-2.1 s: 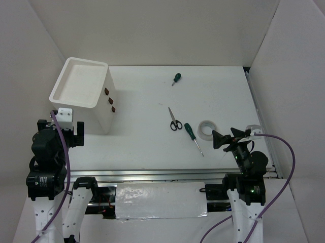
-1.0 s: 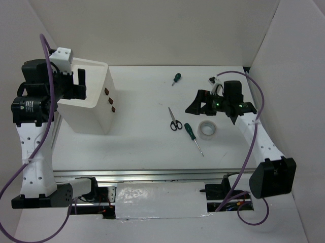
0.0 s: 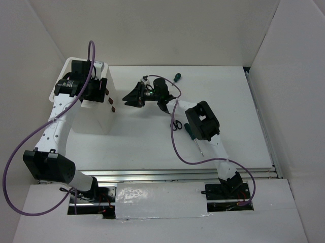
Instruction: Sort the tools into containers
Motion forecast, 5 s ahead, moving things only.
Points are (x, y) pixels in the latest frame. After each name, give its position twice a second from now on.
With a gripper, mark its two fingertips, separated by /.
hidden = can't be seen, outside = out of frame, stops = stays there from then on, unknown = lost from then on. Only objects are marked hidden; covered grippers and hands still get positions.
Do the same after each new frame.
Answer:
robot's left gripper: (88, 95)/(102, 98) (92, 94)/(100, 95) (96, 94)/(100, 95) (98, 95)/(101, 95) (99, 96)/(102, 96) stops
robot's right gripper: (123, 99)/(125, 103) (119, 102)/(121, 108) (116, 106)/(118, 112) (115, 106)/(117, 111) (114, 105)/(115, 111) (115, 106)/(117, 113) (125, 105)/(128, 111) (119, 107)/(122, 112) (115, 107)/(118, 112) (115, 107)/(117, 113) (114, 112)/(115, 115)

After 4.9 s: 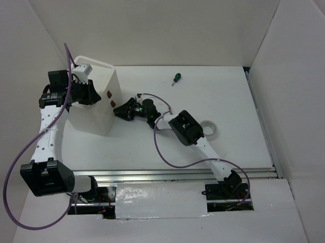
white drawer with brown handle: (108, 113) (108, 113) (108, 113) (108, 113) (108, 113) (110, 113) (113, 114) (119, 115) (123, 116) stops
robot's right gripper: (114, 111)/(115, 115) (113, 115)/(114, 116) (116, 110)/(117, 114) (114, 106)/(117, 112) (115, 110)/(115, 110) (116, 110)/(116, 110) (123, 111)/(123, 111) (134, 112)/(134, 112) (140, 115)/(140, 115) (144, 103)/(147, 108) (163, 94)/(171, 93)

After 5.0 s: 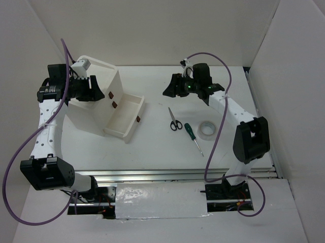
long green screwdriver: (193, 138) (193, 138) (192, 138) (176, 122) (138, 88) (122, 101) (122, 108) (126, 115) (130, 117) stops
robot's left gripper: (94, 95)/(104, 95) (89, 90)/(106, 92) (87, 94)/(105, 96) (87, 95)/(105, 97) (86, 95)/(104, 97) (87, 98)/(104, 99) (85, 97)/(103, 98) (83, 96)/(102, 96) (83, 95)/(101, 95) (87, 94)/(104, 95) (129, 68)/(141, 72)
robot's right gripper: (163, 94)/(171, 93) (181, 125)/(191, 121) (185, 133)/(193, 129) (175, 122)/(179, 121) (133, 78)/(137, 77) (120, 90)/(124, 90) (118, 101)/(122, 100) (118, 98)/(127, 97) (156, 66)/(166, 68) (177, 73)/(187, 72) (197, 74)/(207, 75)

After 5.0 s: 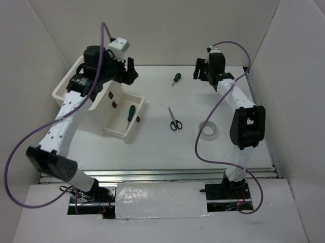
robot's left gripper: (125, 69)/(137, 74) (164, 84)/(173, 87) (167, 85)/(174, 86) (168, 86)/(175, 87) (169, 83)/(171, 83) (166, 67)/(175, 69) (154, 47)/(164, 49) (145, 64)/(154, 64) (138, 66)/(147, 66) (135, 67)/(144, 66) (134, 70)/(142, 68)
robot's right gripper: (195, 74)/(205, 75) (214, 87)/(224, 90) (216, 90)/(226, 95) (215, 91)/(224, 96) (213, 89)/(221, 94) (190, 64)/(201, 68) (179, 69)/(188, 71) (174, 68)/(185, 64) (176, 72)/(186, 63) (176, 75)/(182, 65) (174, 85)/(178, 76)

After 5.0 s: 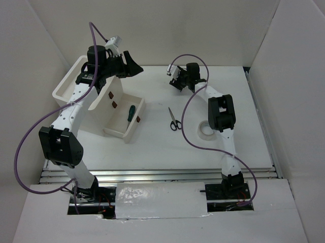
stubby green screwdriver: (178, 82) (178, 84) (178, 85) (178, 85) (179, 86) (181, 85) (182, 86) (182, 98) (180, 107) (180, 107) (167, 98)
robot's left gripper: (134, 70)/(142, 68) (133, 70)/(141, 68) (132, 71)/(141, 69) (128, 74)/(136, 71) (127, 75)/(135, 72) (127, 74)/(134, 71) (125, 74)/(133, 71) (124, 74)/(132, 72) (123, 73)/(131, 71) (122, 76)/(131, 74) (114, 75)/(123, 73)
robot's right gripper: (174, 85)/(178, 76) (175, 85)/(182, 77) (170, 80)/(180, 77) (170, 88)/(180, 83) (175, 86)/(181, 83) (181, 86)/(186, 83) (181, 88)/(184, 86) (183, 98)/(185, 96) (179, 108)/(184, 104) (178, 108)/(181, 105) (172, 99)/(175, 98)

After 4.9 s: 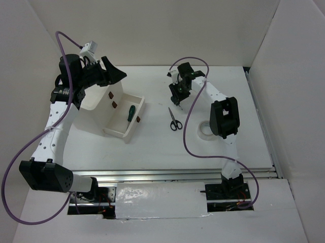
white drawer with brown handle: (124, 117) (124, 117) (124, 117) (124, 117) (124, 117) (124, 117) (122, 116) (117, 115) (111, 113) stops
long green screwdriver: (131, 117) (131, 117) (131, 117) (131, 117) (131, 117) (131, 117) (127, 116) (120, 113) hidden hidden hidden
stubby green screwdriver: (176, 102) (134, 84) (118, 101) (118, 117) (119, 122) (119, 123) (116, 122) (111, 120) hidden hidden hidden
robot's left gripper: (116, 75)/(125, 73) (96, 73)/(107, 70) (83, 72)/(97, 69) (77, 75)/(89, 72) (83, 79)/(91, 78) (89, 87)/(101, 89) (90, 88)/(102, 91) (91, 87)/(103, 91) (92, 86)/(104, 90) stops
robot's right gripper: (175, 103)/(178, 102) (128, 86)/(131, 86) (116, 103)/(119, 104) (115, 110)/(121, 112) (145, 98)/(146, 98) (145, 119)/(145, 119) (135, 119)/(136, 119) (127, 113)/(129, 113) (119, 110)/(122, 110) (118, 112)/(121, 113) (119, 107)/(121, 107)

